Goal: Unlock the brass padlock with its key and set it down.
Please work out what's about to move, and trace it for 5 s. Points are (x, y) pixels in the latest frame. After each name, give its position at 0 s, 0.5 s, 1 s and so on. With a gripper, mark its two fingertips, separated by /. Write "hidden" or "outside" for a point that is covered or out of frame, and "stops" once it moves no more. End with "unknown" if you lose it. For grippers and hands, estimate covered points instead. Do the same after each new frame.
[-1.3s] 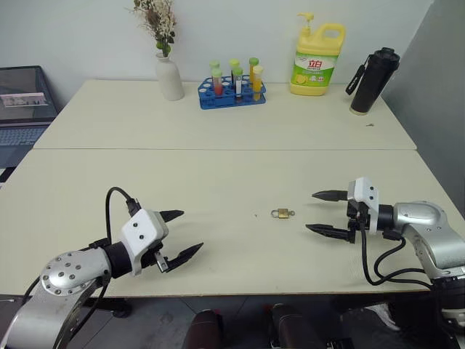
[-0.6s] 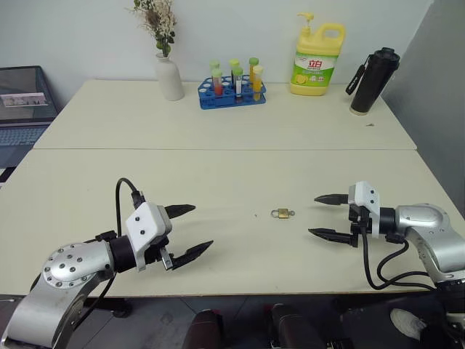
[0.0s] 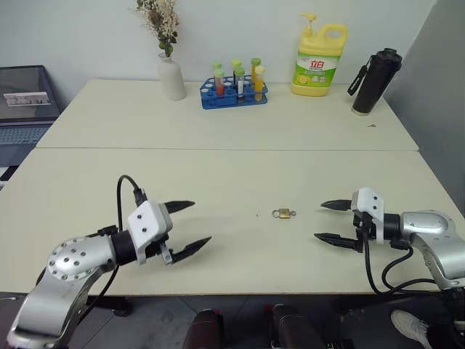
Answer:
brass padlock: (282, 213) (282, 213) (282, 213) (283, 213) (283, 213) (283, 212) (260, 208) (251, 201) (244, 196) stops
small silver key: (293, 213) (293, 213) (293, 213) (294, 213) (294, 213) (292, 212) (272, 208) (263, 200) (257, 194) stops
left gripper: (195, 203)/(211, 237) (228, 202)/(241, 234) (261, 202)/(271, 232) (288, 201)/(295, 229) (286, 201)/(293, 227) (286, 208)/(289, 216) (267, 203)/(267, 213) (258, 194)/(256, 206) (251, 188)/(248, 201) stops
right gripper: (320, 205)/(314, 234) (327, 209)/(316, 238) (333, 214)/(319, 242) (338, 217)/(320, 245) (336, 216)/(319, 244) (335, 212)/(318, 240) (325, 197)/(307, 225) (295, 185)/(283, 212) (267, 184)/(261, 208) (258, 190)/(256, 201) (256, 195)/(255, 199)

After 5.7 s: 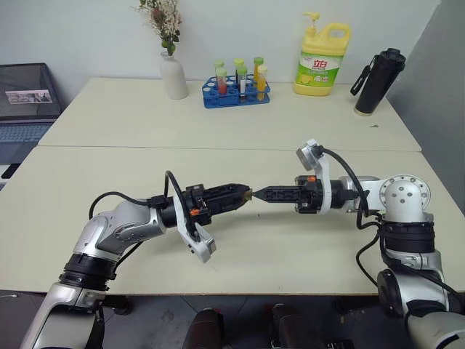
brass padlock: (243, 196) (243, 196) (244, 197) (242, 194) (242, 193) (240, 193) (247, 182) stops
left gripper: (250, 188)/(246, 201) (248, 188)/(246, 201) (250, 189)/(247, 203) (248, 186)/(245, 200) (248, 185)/(245, 199) (243, 179)/(245, 209) (217, 174)/(228, 202) (222, 164)/(222, 166) (233, 181)/(233, 184) stops
right gripper: (253, 193)/(253, 195) (254, 191)/(251, 208) (255, 188)/(250, 210) (243, 186)/(238, 201) (243, 190)/(242, 196) (241, 190)/(240, 196) (247, 180)/(246, 186) stops

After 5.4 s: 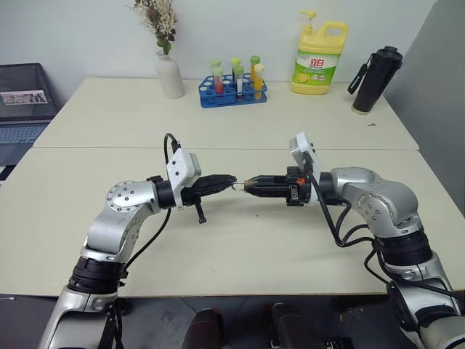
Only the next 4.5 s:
brass padlock: (245, 185) (244, 187) (244, 188) (245, 188) (246, 188) (250, 190) (247, 207) (246, 214) (248, 217) (249, 220)
left gripper: (236, 177)/(236, 180) (242, 188)/(242, 190) (244, 193)/(244, 196) (244, 187)/(244, 191) (243, 184)/(243, 188) (220, 199)/(222, 214) (207, 206)/(211, 243) (207, 209)/(213, 249) stops
right gripper: (245, 182)/(244, 189) (244, 184)/(244, 190) (244, 185)/(243, 192) (245, 187)/(244, 193) (246, 188)/(244, 194) (250, 190)/(249, 196) (247, 209)/(246, 213) (259, 213)/(254, 220) (280, 211)/(271, 224) (302, 209)/(288, 228)

